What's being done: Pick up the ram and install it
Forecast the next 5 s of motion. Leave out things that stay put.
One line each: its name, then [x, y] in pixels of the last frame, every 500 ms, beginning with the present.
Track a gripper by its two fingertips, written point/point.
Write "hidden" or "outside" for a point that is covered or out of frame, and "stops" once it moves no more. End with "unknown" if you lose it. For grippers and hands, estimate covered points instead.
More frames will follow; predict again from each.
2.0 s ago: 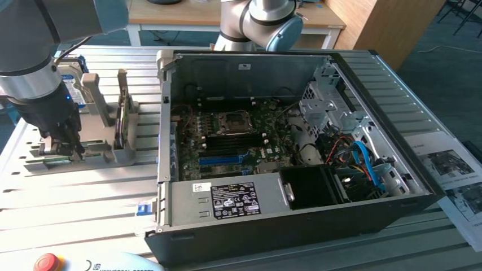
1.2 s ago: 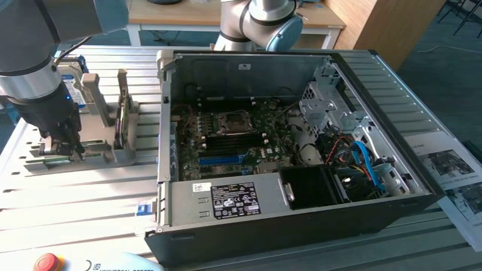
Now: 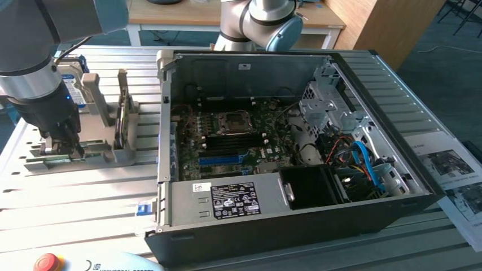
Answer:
green RAM stick: [65, 159] [65, 159] [64, 159] [64, 158] [64, 157] [64, 157] [63, 156] [62, 155] [61, 154] [59, 152] [58, 150]
gripper: [78, 156]/[78, 157] [78, 156]/[78, 157] [78, 156]/[78, 157] [78, 156]/[78, 156] [78, 155]/[77, 156] [77, 155]/[77, 156] [77, 155]/[77, 155] [76, 154]/[76, 154] [75, 152]/[75, 153] [73, 150]/[73, 150] [72, 147]/[71, 148]

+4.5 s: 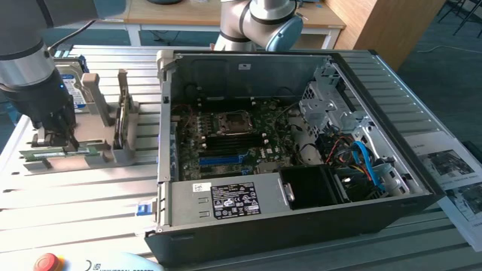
green RAM stick: [59, 152] [58, 150] [55, 147] [52, 144] [49, 141] [45, 137] [42, 133] [39, 129] [37, 126] [34, 123] [32, 119]
gripper: [73, 150]/[73, 150] [72, 147]/[71, 148] [70, 145]/[70, 146] [67, 141]/[67, 142] [65, 138]/[64, 138] [62, 134]/[62, 135] [60, 131]/[59, 131] [58, 128]/[57, 128] [55, 124]/[55, 125] [53, 121]/[53, 122] [50, 117]/[50, 118]

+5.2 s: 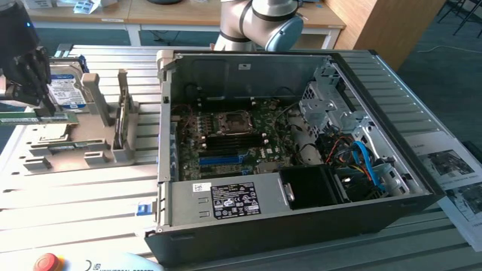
green RAM stick: [31, 118] [27, 114] [24, 109] [23, 107] [22, 105] [20, 102] [20, 102] [19, 101] [18, 99] [17, 97] [16, 95]
gripper: [49, 116]/[49, 116] [47, 112]/[47, 113] [45, 109]/[44, 109] [43, 105]/[42, 106] [41, 103]/[40, 103] [39, 100]/[39, 101] [38, 99]/[38, 99] [38, 99]/[38, 99] [38, 98]/[38, 99] [36, 95]/[35, 96] [35, 93]/[34, 94]

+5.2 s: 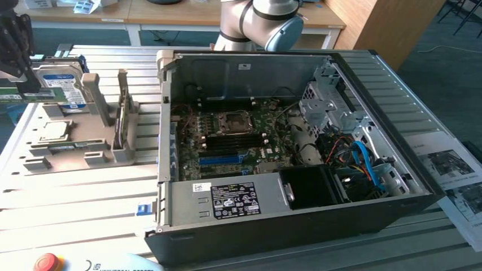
green RAM stick: [16, 95] [16, 95] [15, 94] [15, 92] [15, 92] [15, 91] [14, 89] [13, 86] [15, 86] [18, 86] [21, 86]
gripper: [35, 93]/[34, 94] [34, 93]/[34, 94] [34, 92]/[33, 93] [33, 91]/[33, 92] [33, 90]/[33, 91] [34, 89]/[34, 90] [33, 87]/[33, 88] [32, 84]/[31, 85] [32, 84]/[32, 85] [35, 84]/[35, 85] [39, 84]/[38, 85]

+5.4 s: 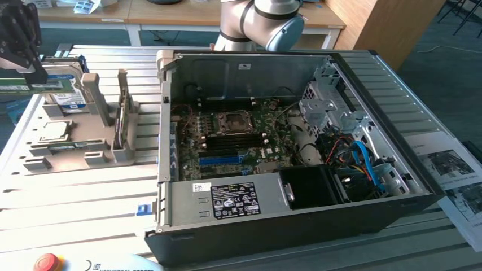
green RAM stick: [23, 86] [29, 86] [35, 86] [41, 86] [53, 86] [68, 86] [76, 86] [84, 86] [93, 86] [102, 86] [110, 86]
gripper: [42, 84]/[41, 85] [47, 84]/[46, 85] [53, 84]/[53, 84] [60, 84]/[59, 84] [78, 83]/[78, 84] [88, 83]/[87, 84] [95, 84]/[95, 84] [103, 84]/[103, 84] [111, 84]/[111, 84] [119, 84]/[119, 84] [129, 84]/[129, 85]

